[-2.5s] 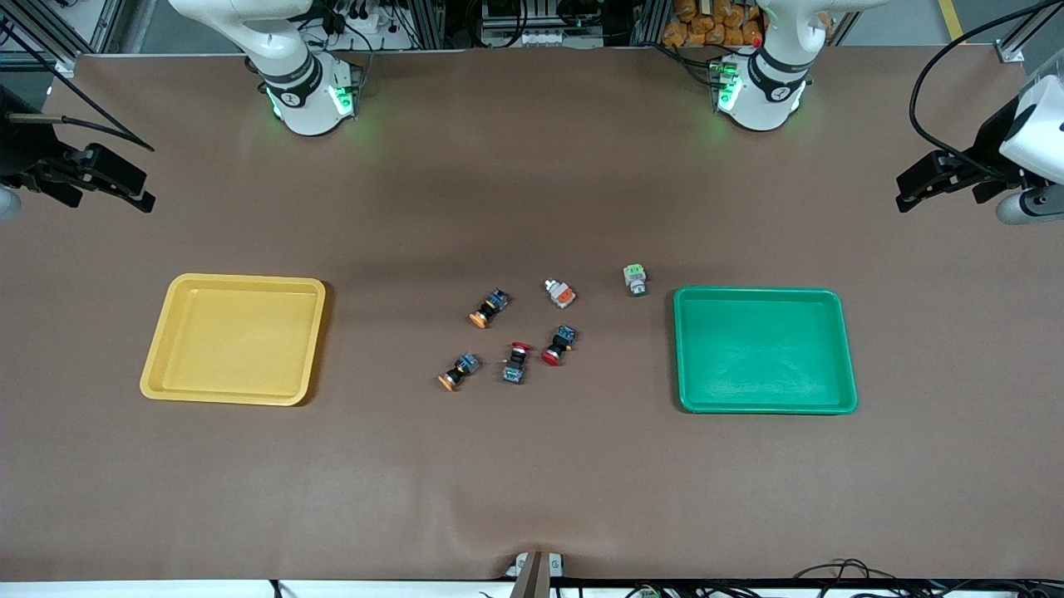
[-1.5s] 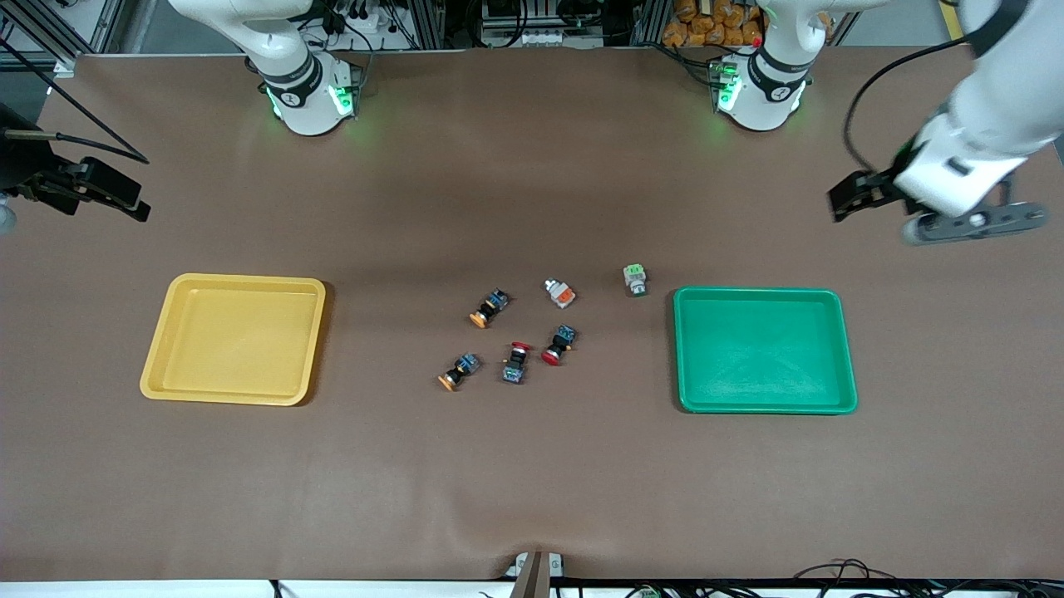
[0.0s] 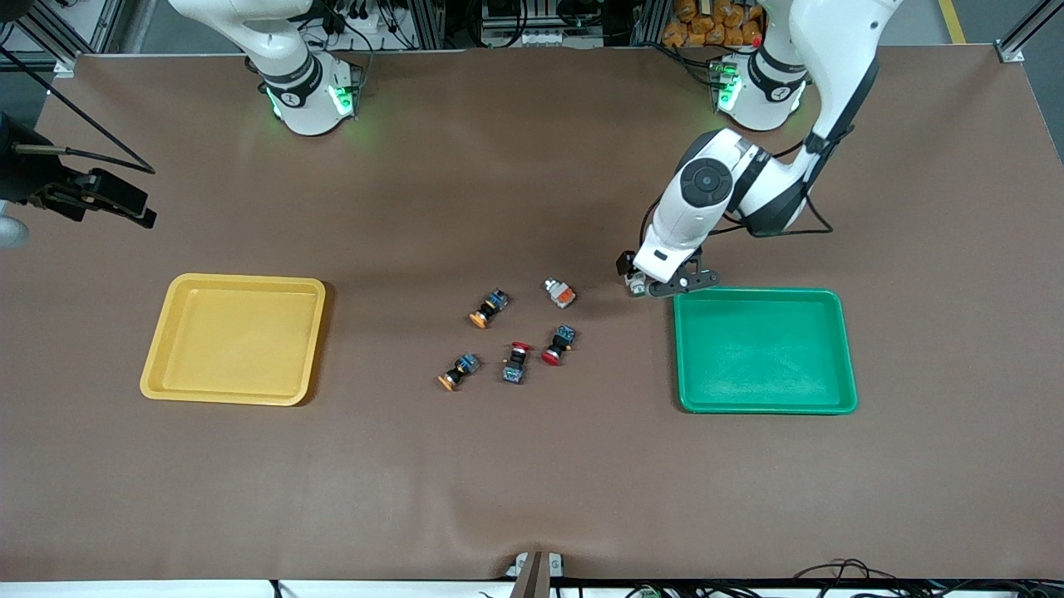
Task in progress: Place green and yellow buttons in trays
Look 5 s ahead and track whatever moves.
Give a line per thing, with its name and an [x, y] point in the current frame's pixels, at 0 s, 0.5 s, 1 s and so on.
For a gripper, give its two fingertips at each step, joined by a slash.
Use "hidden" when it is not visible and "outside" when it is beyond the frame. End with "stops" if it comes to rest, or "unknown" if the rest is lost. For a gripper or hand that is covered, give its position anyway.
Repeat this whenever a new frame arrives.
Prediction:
green-and-white button: [635, 279] hidden hidden hidden hidden [805, 344] hidden hidden hidden [791, 349] [791, 349]
yellow-capped black button: [457, 372] [457, 372] [457, 372] [457, 372] [457, 372] [457, 372] [457, 372] [457, 372] [410, 358] [362, 344] [318, 339]
robot's left gripper: [629, 276]/[671, 268] [621, 284]/[658, 274] [626, 286]/[643, 281] [703, 326]/[722, 319] [780, 340]/[798, 333] [794, 348]/[812, 340] [788, 353]/[825, 336] [733, 347]/[771, 328] [646, 323]/[684, 303] [581, 316]/[615, 290] [549, 312]/[581, 286]
robot's right gripper: [88, 216]/[152, 222] [95, 223]/[159, 229] [96, 223]/[160, 229] [155, 252]/[214, 257] [268, 280]/[318, 300] [375, 336]/[411, 365] [440, 365]/[467, 397] [440, 362]/[467, 393] [444, 367]/[458, 381] [366, 350]/[381, 357] [276, 328]/[292, 326]

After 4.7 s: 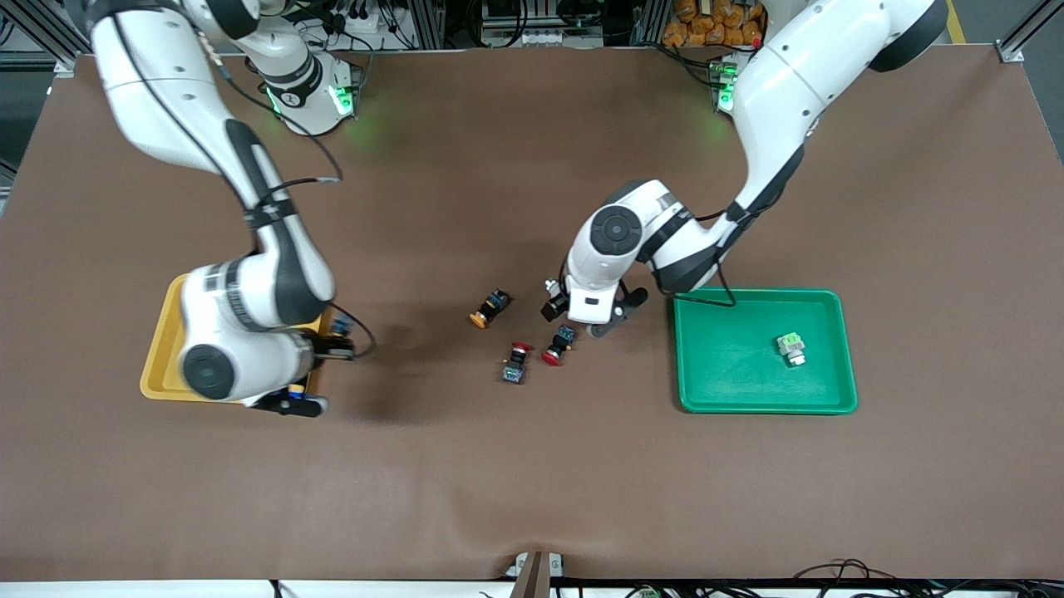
white-and-orange button: [560, 292] [560, 292] [560, 292] [560, 292] hidden hidden [740, 327] [757, 339] [743, 359] stops
yellow-capped black button: [338, 337] [298, 341] [259, 346] [259, 346] hidden [259, 346] [259, 346] [259, 346] [259, 346] hidden [259, 346]
yellow-capped black button: [489, 309] [489, 309] [489, 309] [489, 309] [489, 309] [489, 309] [489, 309] [472, 306] [430, 299] [328, 310] [284, 336]
robot's left gripper: [555, 314]/[587, 288] [549, 312]/[580, 284] [547, 307]/[575, 280] [555, 301]/[568, 288] [574, 313]/[588, 300] [664, 331]/[681, 319] [743, 342]/[761, 332] [755, 351]/[772, 341] [741, 361]/[762, 350] [742, 376]/[784, 355] [800, 350]/[855, 330]
robot's right gripper: [328, 340]/[344, 342] [235, 324]/[252, 319] [223, 328]/[266, 315] [268, 306]/[314, 312] [336, 296]/[380, 313] [411, 293]/[448, 318] [454, 296]/[487, 322] [472, 302]/[495, 320] [423, 302]/[437, 309] [324, 316]/[340, 316] [256, 326]/[276, 319]

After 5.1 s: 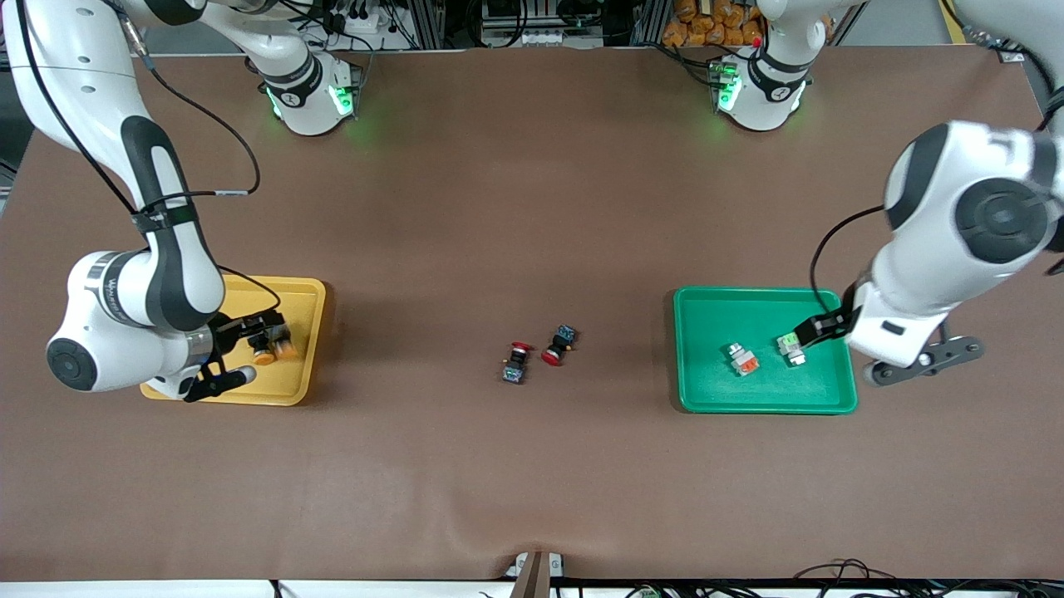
yellow-capped black button: [279, 339] [283, 367] stops
robot's left gripper: [807, 345]/[864, 326] [878, 311]/[940, 297] [895, 289]/[963, 278] [909, 276]/[980, 267] [920, 261]/[992, 252] [897, 226]/[966, 217] [902, 211]/[972, 201] stops
robot's right gripper: [256, 326]/[279, 318] [255, 323]/[293, 308] [268, 301]/[315, 302] [253, 267]/[307, 275] [202, 233]/[262, 236] [174, 194]/[238, 196] [142, 180]/[210, 180] [104, 224]/[170, 229] [92, 243]/[157, 248] [86, 249]/[152, 252] [74, 252]/[143, 254]

